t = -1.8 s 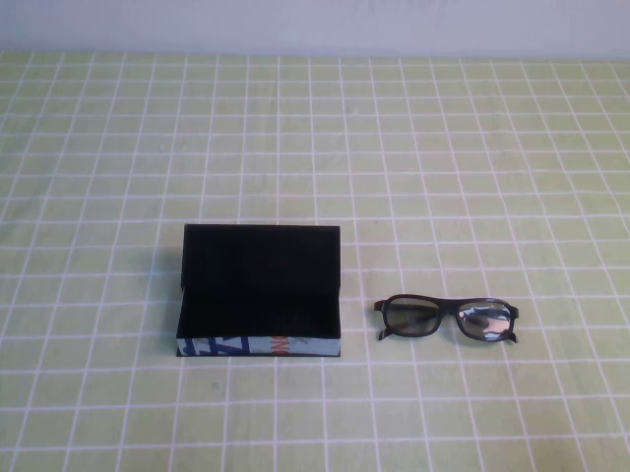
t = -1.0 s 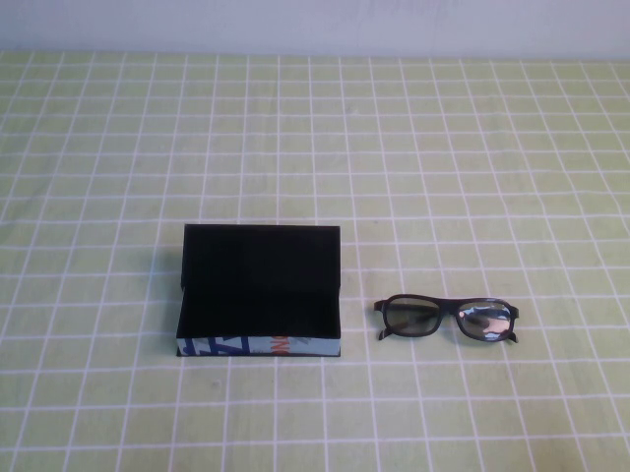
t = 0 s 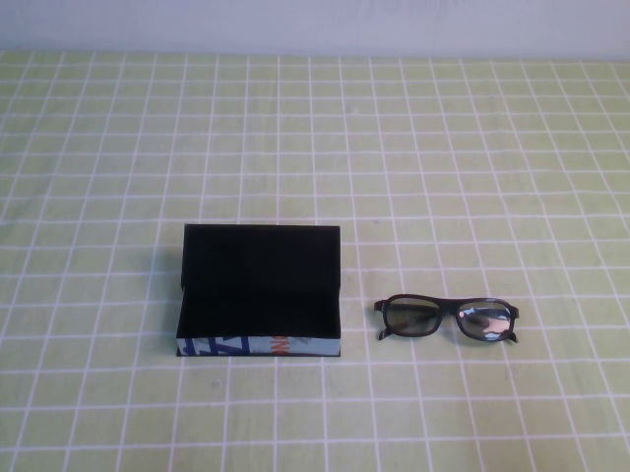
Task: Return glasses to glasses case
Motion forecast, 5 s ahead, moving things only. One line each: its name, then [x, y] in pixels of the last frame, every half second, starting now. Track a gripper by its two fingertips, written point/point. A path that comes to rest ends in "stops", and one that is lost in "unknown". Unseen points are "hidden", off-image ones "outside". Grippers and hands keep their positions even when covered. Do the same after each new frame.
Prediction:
black-framed glasses: [446, 318] [446, 318] [446, 318] [446, 318] [446, 318] [447, 313] [446, 310] [447, 310] [445, 309] [443, 309] [330, 285]
robot's right gripper: outside [604, 401]/[604, 401] [479, 336]/[479, 336] [463, 321]/[463, 294] [453, 313]/[453, 281] [447, 320]/[443, 288] [448, 315]/[445, 291] [450, 316]/[446, 293] [450, 316]/[447, 300] [455, 323]/[454, 318] [316, 284]/[315, 278]

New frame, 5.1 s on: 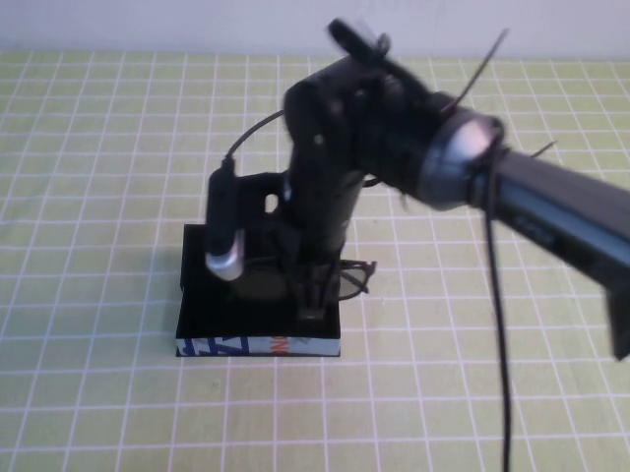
black-framed glasses: [301, 279] [266, 295] [265, 306] [265, 310] [265, 310] [266, 315] [267, 319] stops
robot's right gripper: [298, 284]/[298, 278] [263, 300]/[263, 294] [265, 316]/[265, 310] [265, 317]/[265, 312] [259, 310]/[259, 305] [261, 315]/[262, 310] [265, 328]/[265, 320] [269, 282]/[273, 253] [321, 206]/[321, 205] [324, 187]/[324, 187] [318, 186]/[318, 186]

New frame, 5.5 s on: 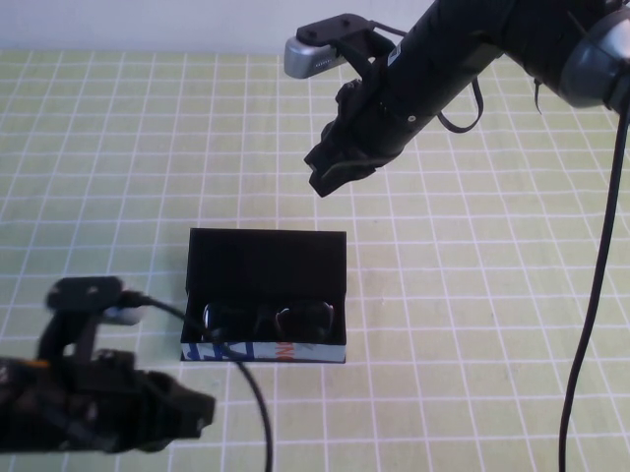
black and blue glasses case: [265, 295] [265, 295] [265, 295] [266, 293] [266, 293] [266, 293] [266, 292] [265, 304] [264, 316] stops
robot's left gripper: [207, 410]/[207, 410] [260, 365]/[260, 365] [256, 359]/[256, 359] [256, 359]/[256, 359] [256, 359]/[256, 359] [256, 359]/[256, 359] [256, 359]/[256, 359] [257, 356]/[257, 356] [252, 365]/[252, 365] [210, 348]/[210, 348] [139, 341]/[139, 341]
robot's right gripper: [319, 186]/[319, 186] [327, 170]/[327, 170] [311, 175]/[311, 175] [300, 210]/[300, 210] [287, 216]/[287, 216] [281, 225]/[281, 225] [267, 219]/[267, 219] [260, 239]/[260, 239] [283, 300]/[283, 300] [288, 312]/[288, 312] [289, 315]/[289, 315]

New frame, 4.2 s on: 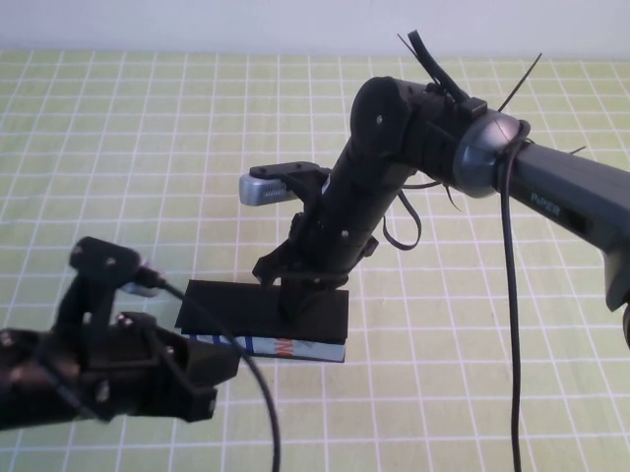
robot's left gripper: [237, 360]/[237, 360] [185, 342]/[185, 342] [96, 338]/[96, 338] [73, 424]/[73, 424] [78, 437]/[78, 437] [82, 450]/[82, 450] stops
robot's right gripper: [287, 311]/[287, 311] [289, 317]/[289, 317] [289, 279]/[289, 279] [420, 242]/[420, 242] outside outside outside outside outside outside outside

